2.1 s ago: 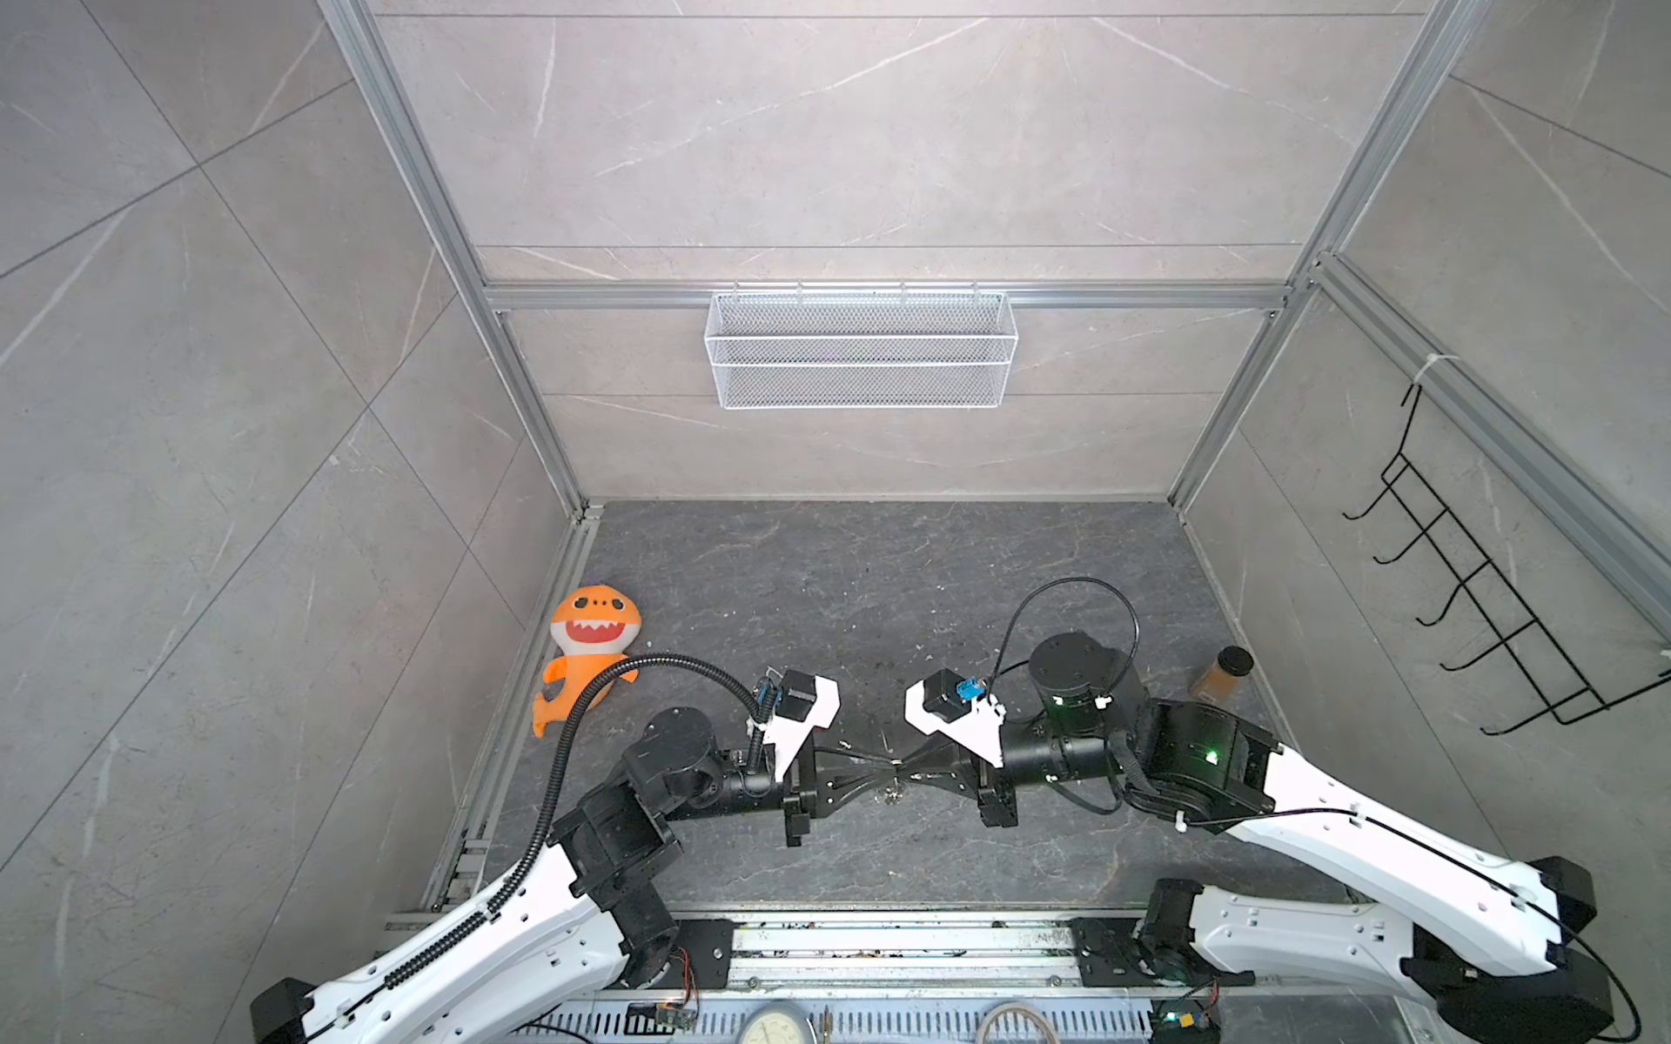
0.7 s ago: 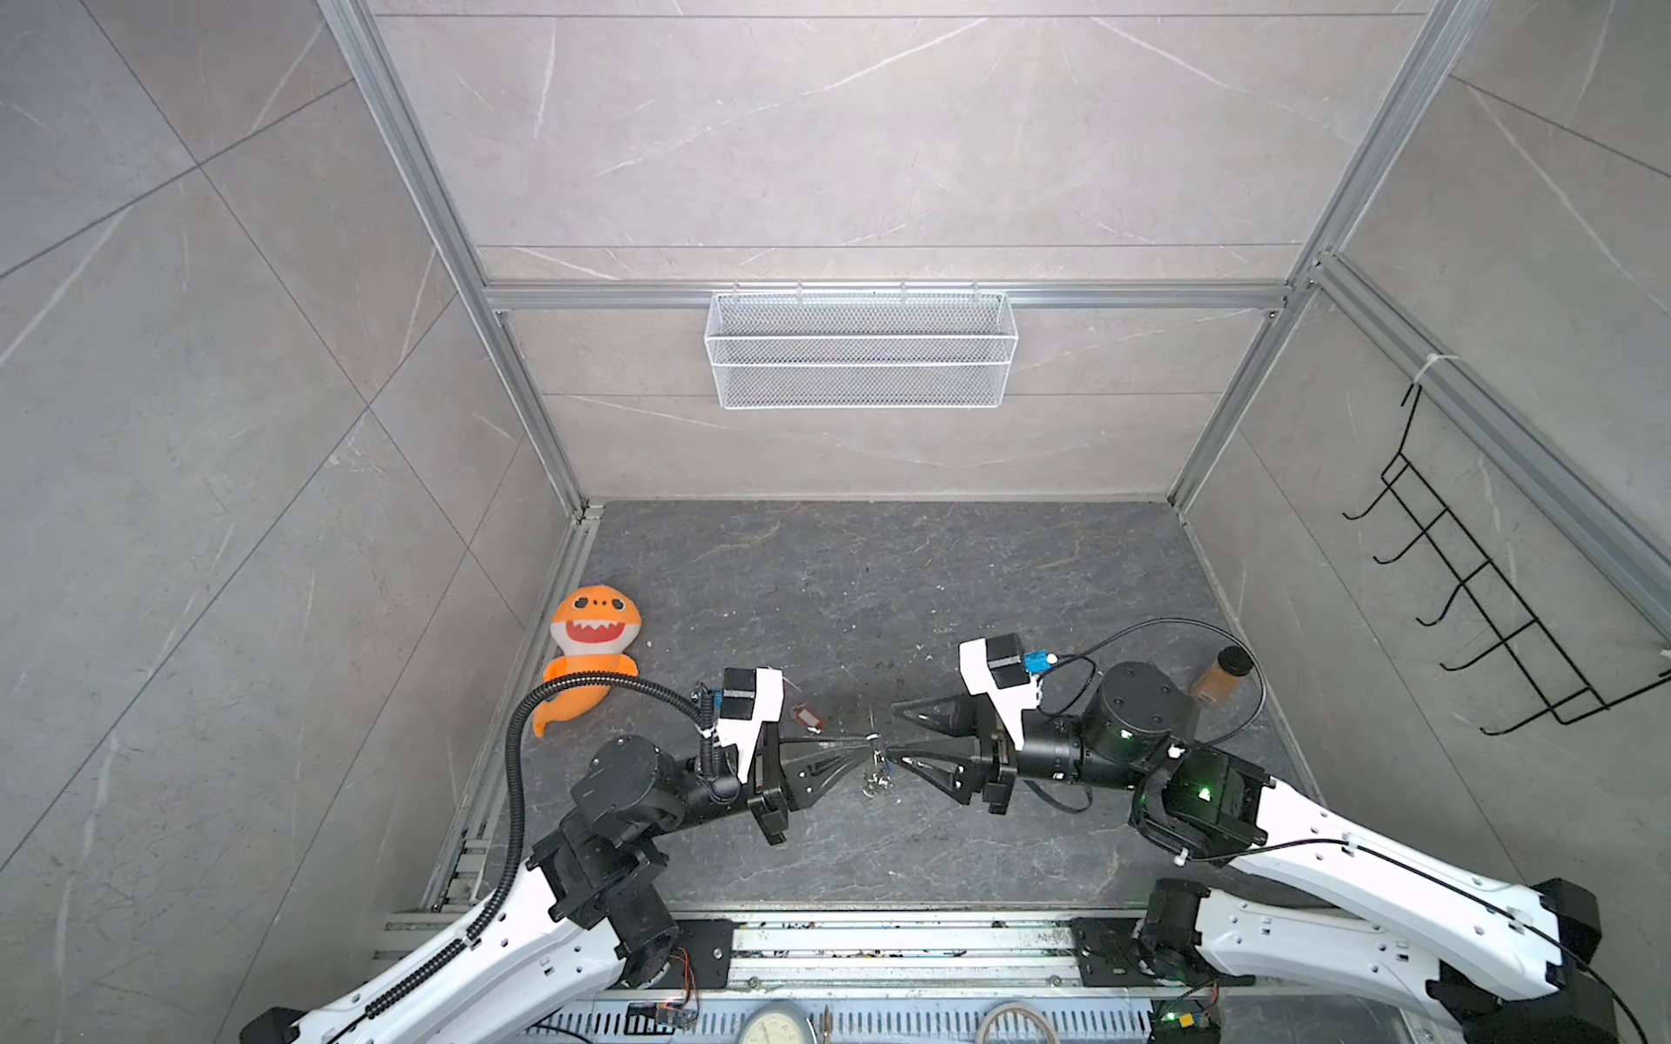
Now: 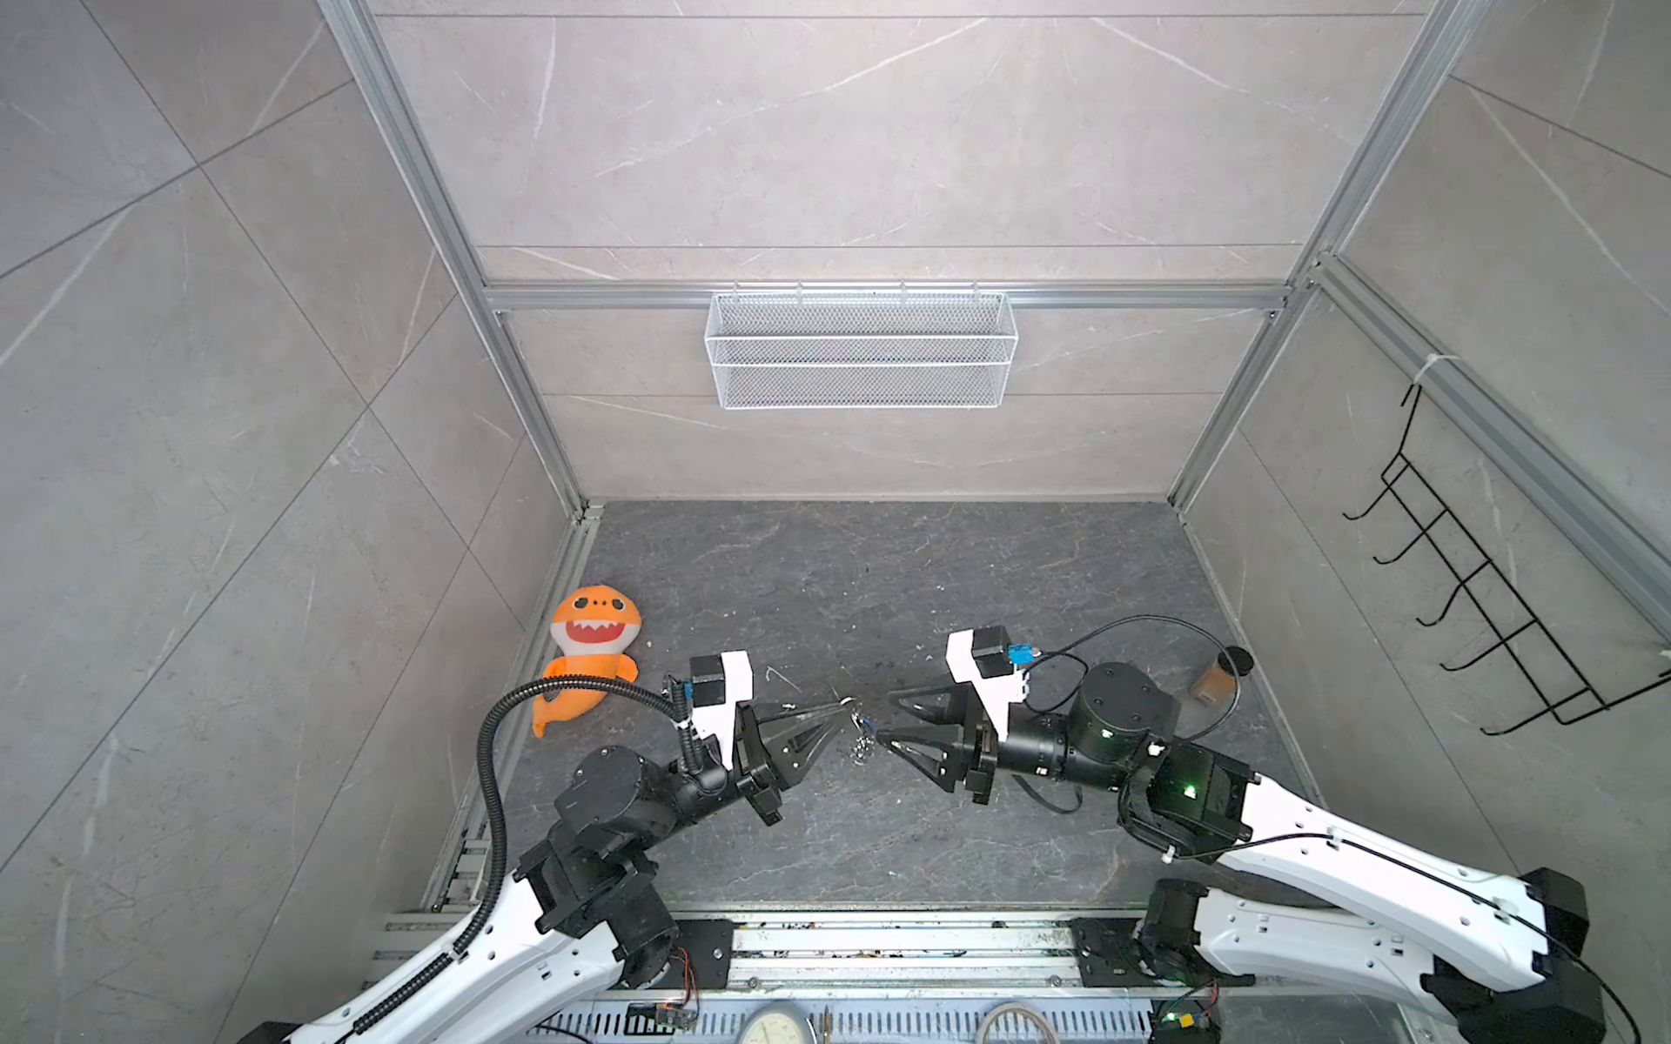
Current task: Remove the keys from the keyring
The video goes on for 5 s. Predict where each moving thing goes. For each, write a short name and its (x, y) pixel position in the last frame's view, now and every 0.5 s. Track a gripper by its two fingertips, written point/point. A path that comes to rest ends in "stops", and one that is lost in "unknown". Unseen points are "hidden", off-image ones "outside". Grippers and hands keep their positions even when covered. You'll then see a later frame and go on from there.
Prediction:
metal keyring plate with small rings: (859, 723) (852, 727) (845, 731) (848, 735) (863, 739) (853, 742) (853, 749) (865, 769) (863, 779) stops
robot's left gripper: (848, 708)/(848, 709) (845, 705)/(845, 706) (846, 707)/(846, 708) (846, 707)/(847, 708) (845, 708)/(846, 709) (846, 715)/(847, 716) (851, 726)/(851, 727) (859, 749)/(859, 751) stops
robot's right gripper: (877, 735)/(885, 699) (856, 750)/(870, 713) (847, 753)/(861, 717) (843, 737)/(857, 706) (853, 725)/(854, 722) (866, 727)/(867, 726) (872, 727)/(872, 726) (870, 743)/(870, 742) (868, 752)/(868, 751) (858, 758)/(858, 757) (852, 767)/(852, 767)

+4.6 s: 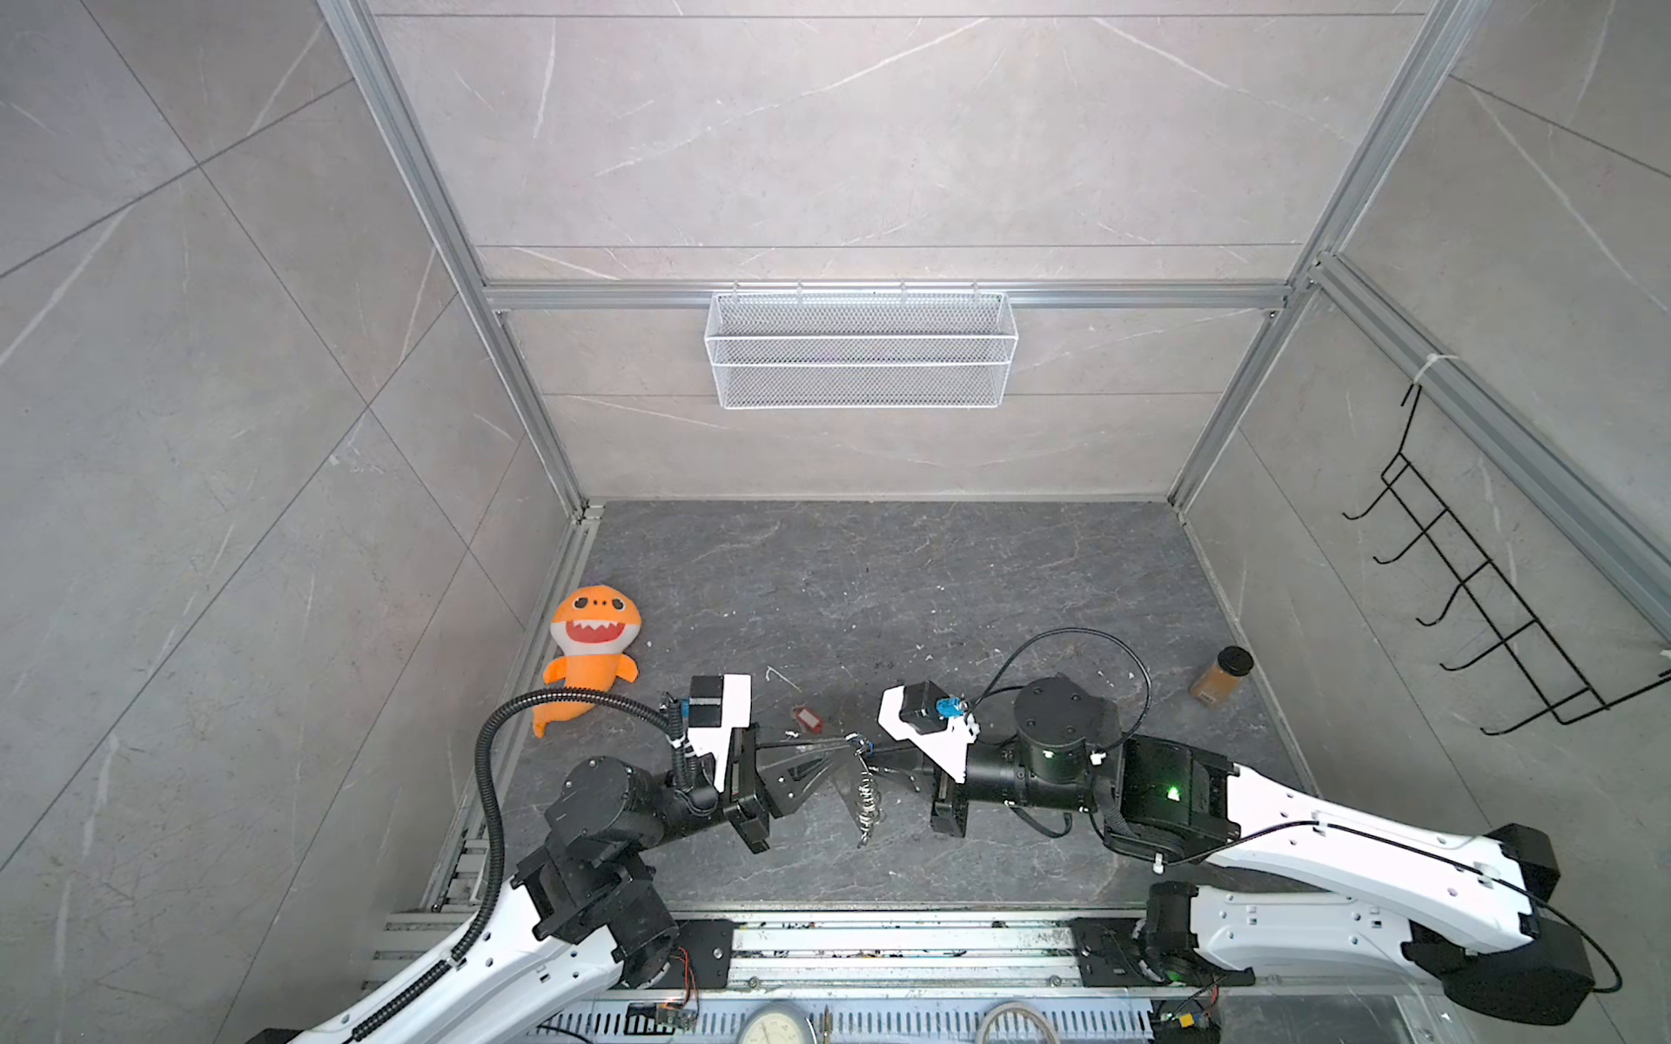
metal keyring plate with small rings: (859, 780) (850, 786) (848, 789) (866, 779) (856, 788) (852, 788) (859, 782) (863, 778) (876, 775) (893, 775) (891, 773)
blue-headed key: (867, 752) (867, 759) (867, 766) (867, 770) (862, 774) (859, 774) (859, 773) (863, 771) (880, 770) (897, 770) (895, 768)
robot's left gripper: (853, 747)/(853, 749) (851, 749)/(851, 751) (854, 758)/(855, 759) (855, 758)/(856, 760) (853, 759)/(853, 761) (851, 758)/(851, 760) (850, 756)/(850, 757) (848, 745)/(851, 758) (860, 724)/(871, 752) (882, 742)/(888, 756) (893, 754)/(895, 759)
robot's right gripper: (856, 758)/(856, 758) (852, 769)/(853, 768) (854, 795)/(859, 767) (902, 802)/(905, 752) (871, 753)/(873, 725) (858, 765)/(858, 743) (855, 762)/(855, 754) (855, 756)/(855, 756) (888, 754)/(888, 754) stops

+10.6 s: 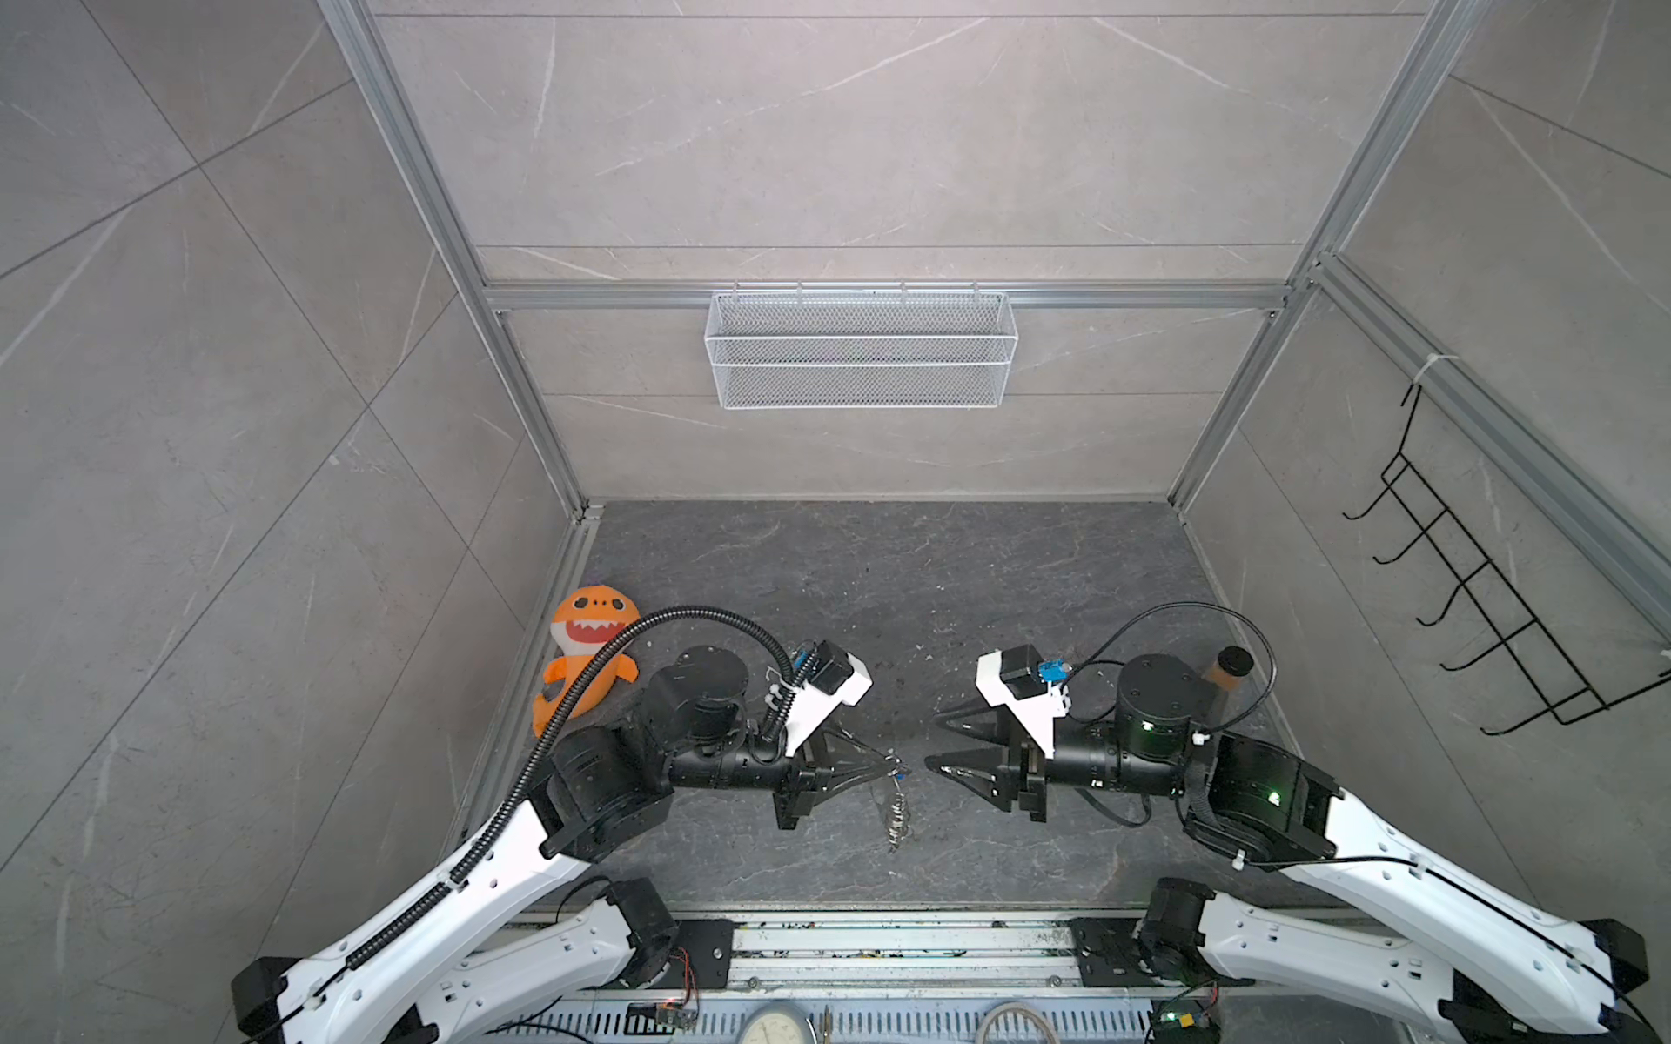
robot's right gripper: (924, 760)/(931, 722) (904, 783)/(909, 742) (889, 783)/(891, 760) (887, 772)/(887, 771) (884, 775)/(884, 774) (912, 786)/(919, 740) (883, 773)/(889, 732) (888, 764)/(889, 749) (883, 769)/(884, 755) (884, 770)/(886, 741) (882, 762)/(882, 755)

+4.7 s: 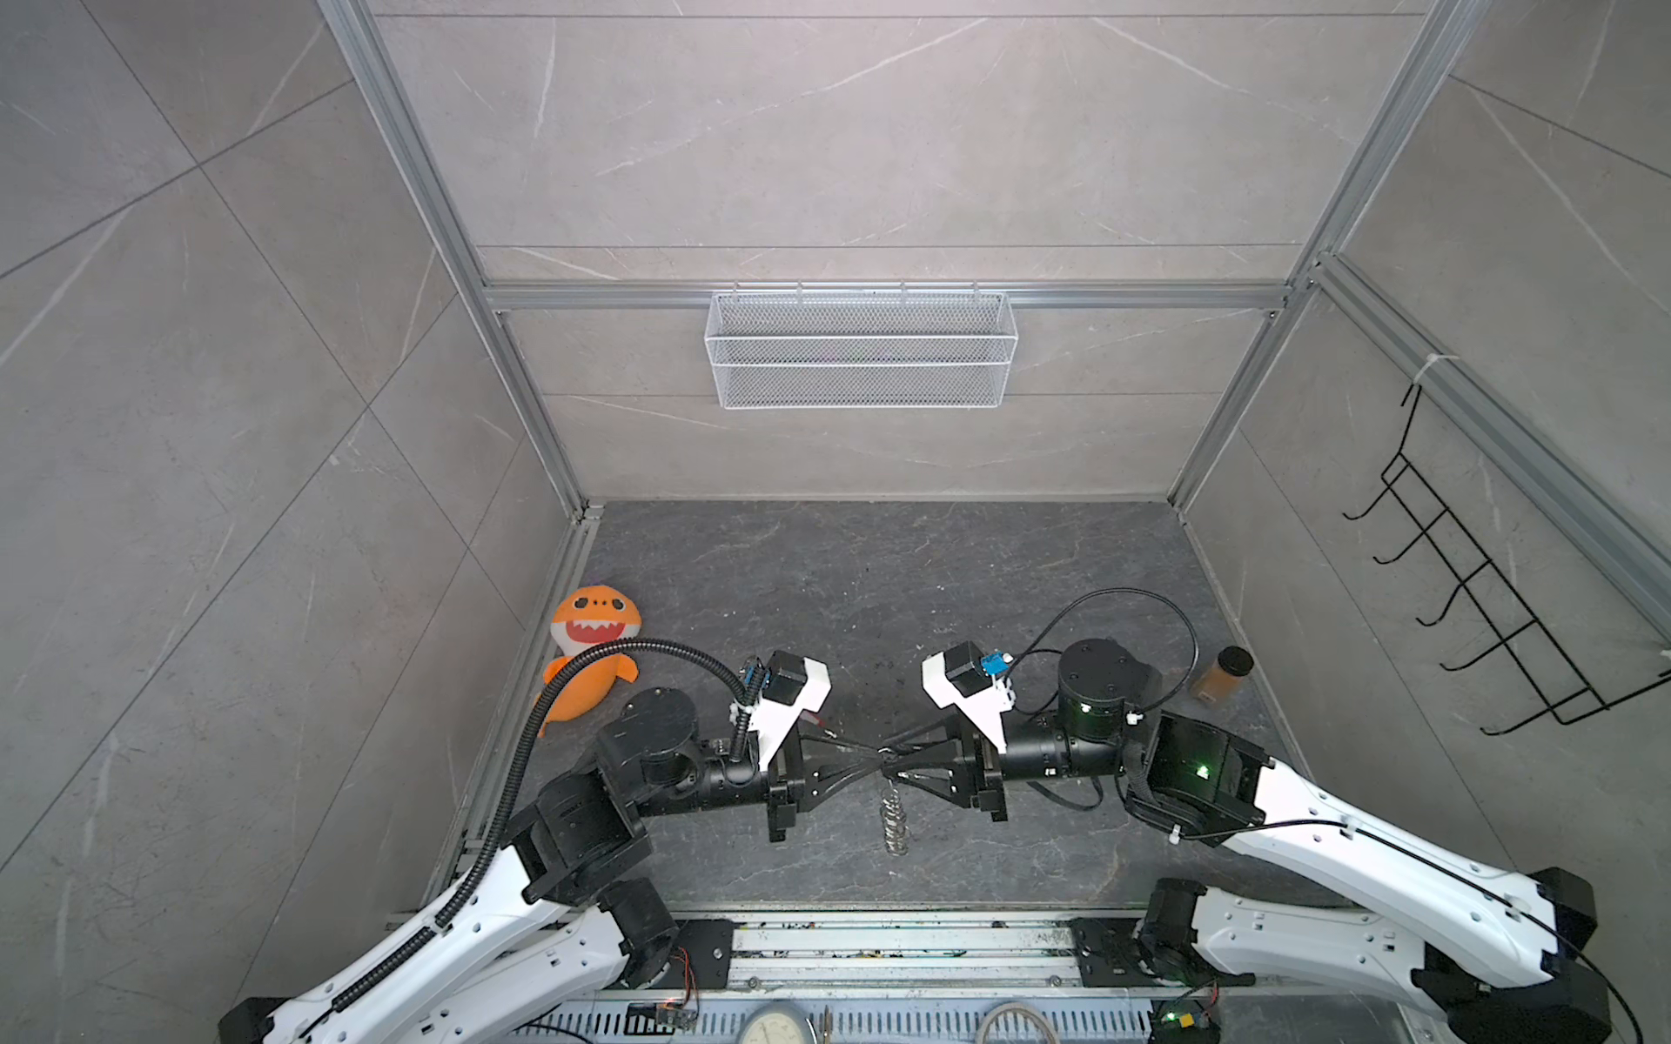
blue-headed key: (888, 775) (892, 778) (902, 783) (905, 797) (906, 803) (894, 787) (888, 764) stops
robot's right gripper: (882, 770)/(883, 748) (882, 758)/(882, 757) (893, 763)/(893, 762) (895, 778)/(895, 777) (893, 782)/(893, 782) (892, 783)/(891, 768) (910, 771)/(910, 730) (892, 783)/(891, 743) (886, 765)/(886, 748) (882, 759)/(882, 758) (874, 770)/(874, 769)

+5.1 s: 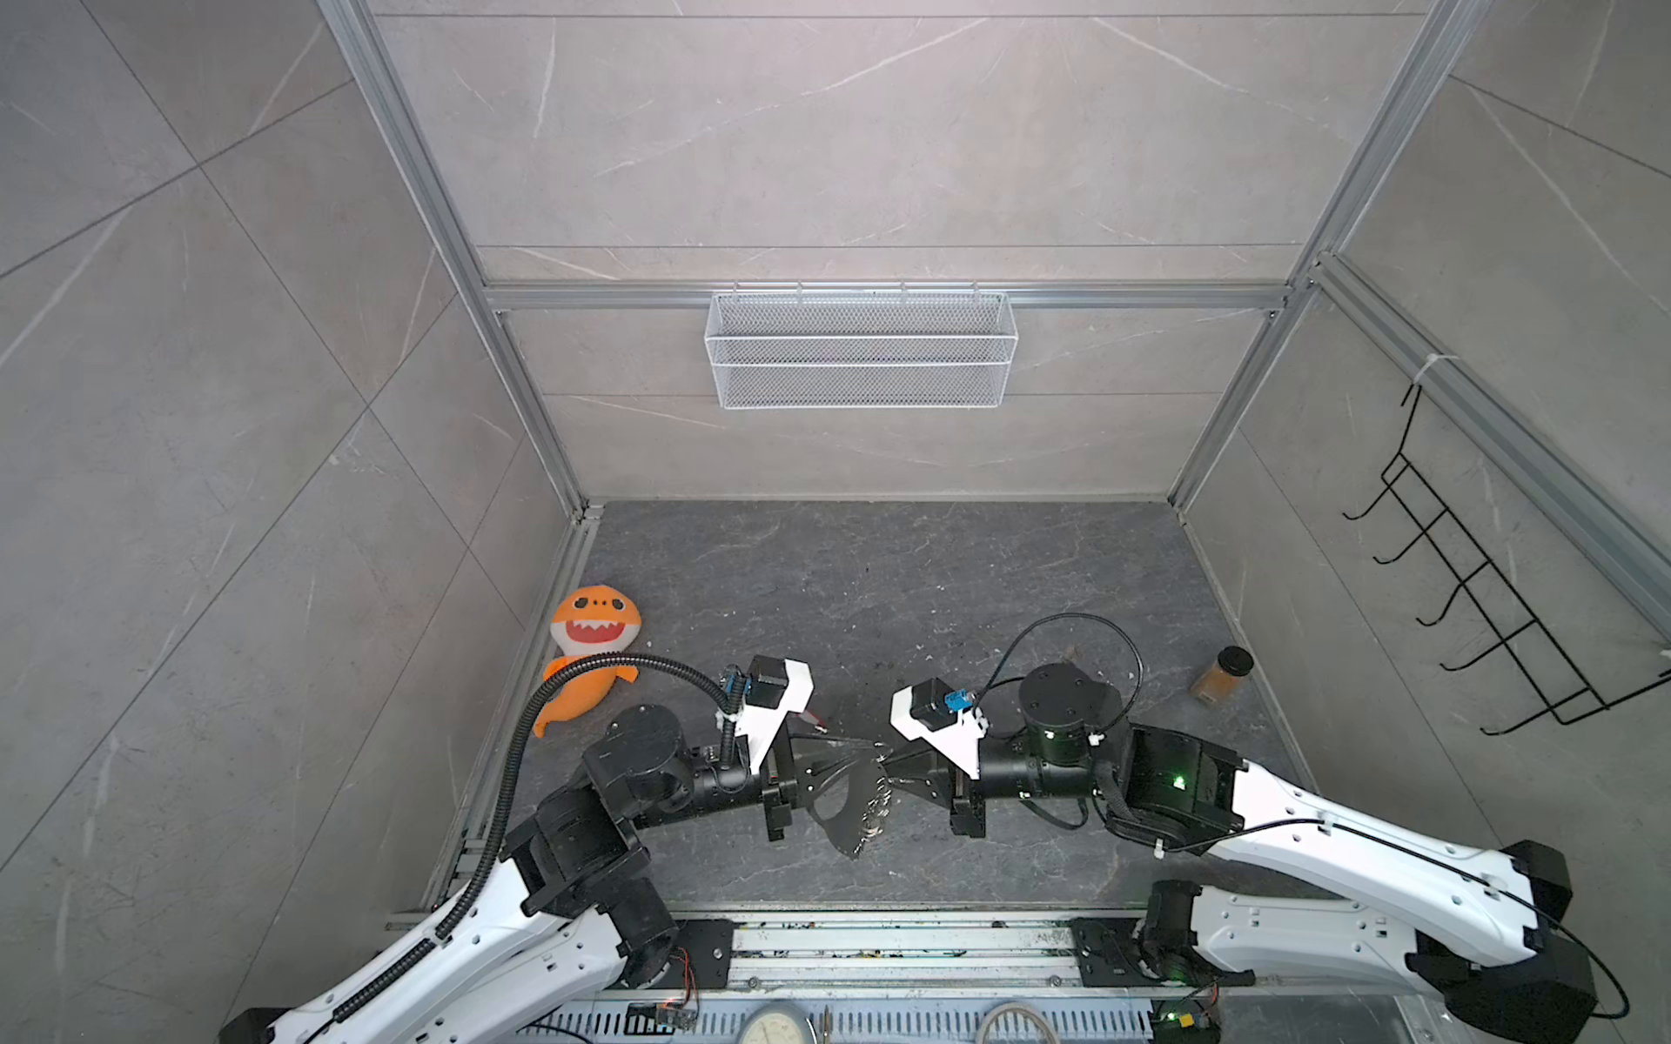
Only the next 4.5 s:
metal keyring plate with small rings: (851, 778) (861, 775) (871, 772) (872, 767) (877, 775) (890, 783) (893, 797) (896, 806) (898, 806) (889, 790)
blue-headed key: (885, 765) (884, 762) (883, 759) (880, 757) (885, 770) (901, 775) (902, 790) (904, 801) (906, 801) (895, 783)
robot's left gripper: (872, 746)/(873, 747) (872, 749)/(872, 750) (871, 747)/(871, 749) (872, 747)/(872, 748) (872, 745)/(872, 746) (869, 740)/(881, 777) (883, 773)/(889, 790) (891, 778)/(894, 786) (893, 777)/(895, 783) (889, 771)/(890, 772)
robot's right gripper: (870, 774)/(871, 773) (878, 788)/(882, 759) (898, 767)/(905, 725) (876, 772)/(877, 747) (878, 759)/(878, 759) (894, 760)/(894, 759) (896, 780)/(896, 780) (895, 783)/(895, 782) (896, 786)/(896, 786) (892, 786)/(892, 772)

